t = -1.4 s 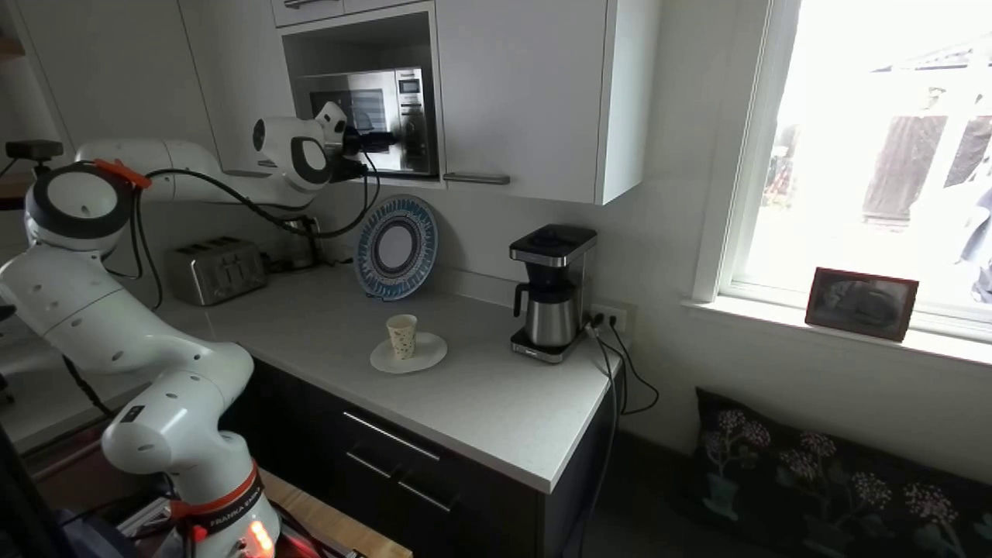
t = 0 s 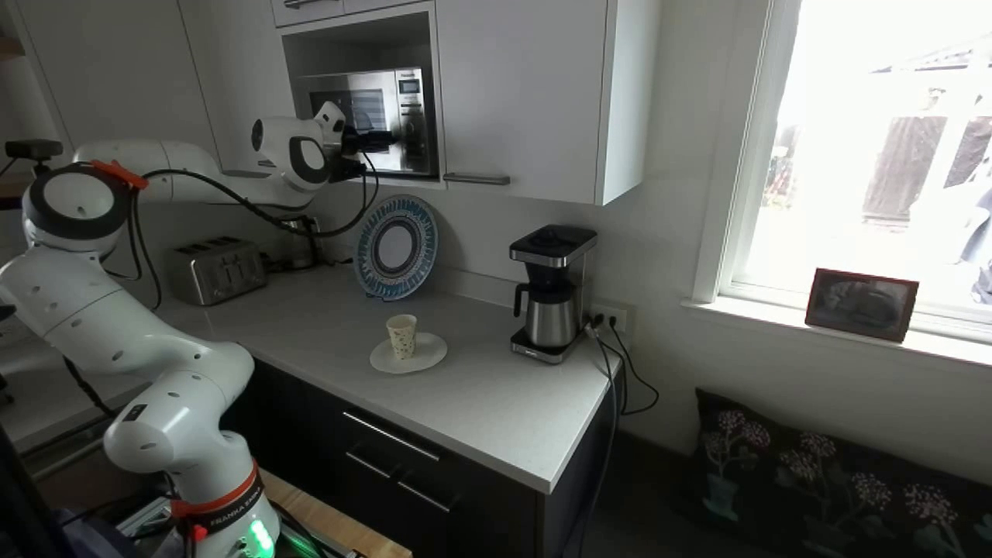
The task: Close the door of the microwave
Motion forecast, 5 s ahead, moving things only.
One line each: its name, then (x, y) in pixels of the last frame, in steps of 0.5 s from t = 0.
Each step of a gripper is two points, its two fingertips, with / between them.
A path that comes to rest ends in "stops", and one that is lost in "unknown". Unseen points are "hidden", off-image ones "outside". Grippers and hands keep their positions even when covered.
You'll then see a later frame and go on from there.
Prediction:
gripper: (398, 143)/(380, 149) (397, 141)/(380, 148) (400, 140)/(384, 149) (416, 143)/(399, 152) (416, 151)/(407, 154) (411, 150)/(411, 150) (416, 149)/(416, 149) stops

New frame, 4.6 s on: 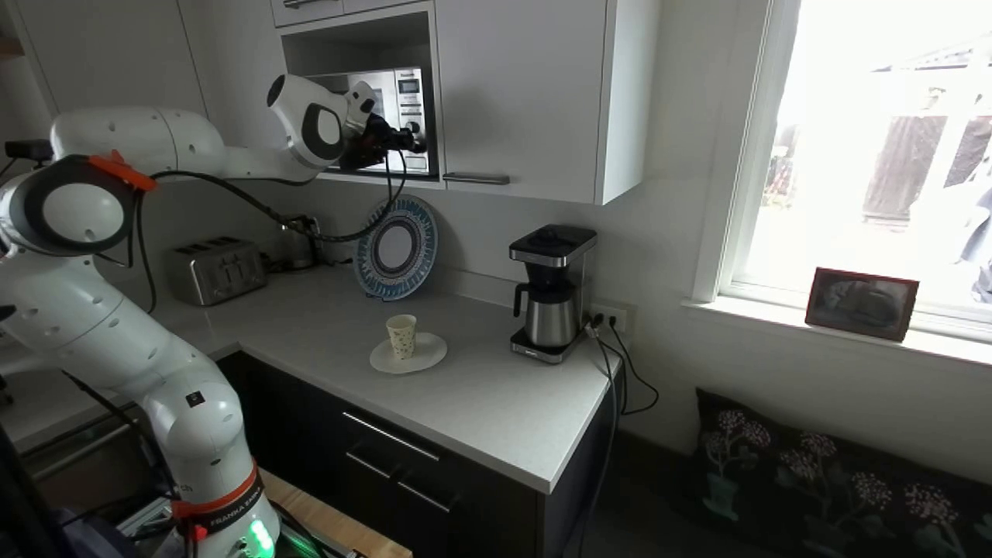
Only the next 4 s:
gripper: (420, 150)/(420, 150) (419, 148)/(419, 148) (417, 141)/(410, 144) (414, 133)/(396, 140) (401, 129)/(382, 138) (388, 128)/(371, 136) (372, 129)/(357, 135) (360, 133)/(346, 139) (358, 133)/(345, 139)

